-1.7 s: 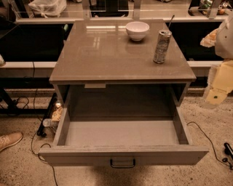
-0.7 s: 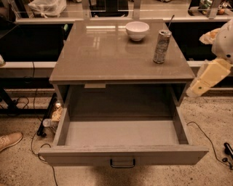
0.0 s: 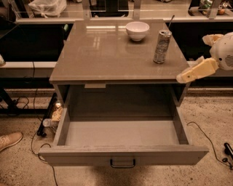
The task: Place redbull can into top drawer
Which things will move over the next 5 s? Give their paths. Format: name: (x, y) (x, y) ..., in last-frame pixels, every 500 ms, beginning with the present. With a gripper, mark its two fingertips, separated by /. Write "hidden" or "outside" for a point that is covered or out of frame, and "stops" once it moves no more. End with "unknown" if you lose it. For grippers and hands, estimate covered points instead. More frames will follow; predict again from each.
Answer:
robot gripper: (179, 79)/(204, 39) (176, 72)/(205, 39) (173, 68)/(203, 39) (168, 64)/(199, 39) (162, 62)/(192, 41) (157, 60)/(187, 42) (153, 58)/(181, 41) (149, 55)/(173, 39) (150, 51)/(167, 40) (152, 49)/(163, 41) (154, 47)/(163, 41)

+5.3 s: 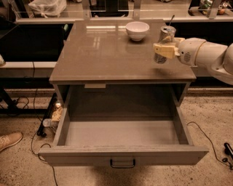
silver Red Bull can: (164, 45) (159, 55) (154, 66) (150, 76) (148, 83) (146, 90) (145, 97) (140, 104) (134, 110) (129, 112) (125, 113)
robot gripper: (155, 47)/(164, 40) (150, 58)/(159, 51) (145, 70)/(154, 61) (142, 80)/(150, 70) (140, 87)/(149, 77) (139, 94)/(147, 84) (137, 101)/(145, 91) (132, 108)/(140, 98) (127, 114)/(135, 105) (122, 117)/(130, 107) (119, 118)/(126, 108)

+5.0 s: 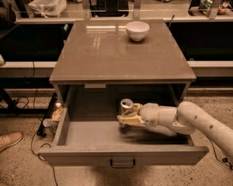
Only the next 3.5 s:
silver Red Bull can: (125, 113) (119, 115) (113, 117) (110, 118) (108, 118) (108, 118) (109, 118) (111, 117)
robot gripper: (119, 118)/(126, 108) (113, 120)/(120, 109) (107, 122)/(114, 111) (104, 123)/(111, 112) (103, 123)/(109, 112) (103, 123)/(109, 112) (103, 123)/(110, 112) (104, 123)/(114, 108)

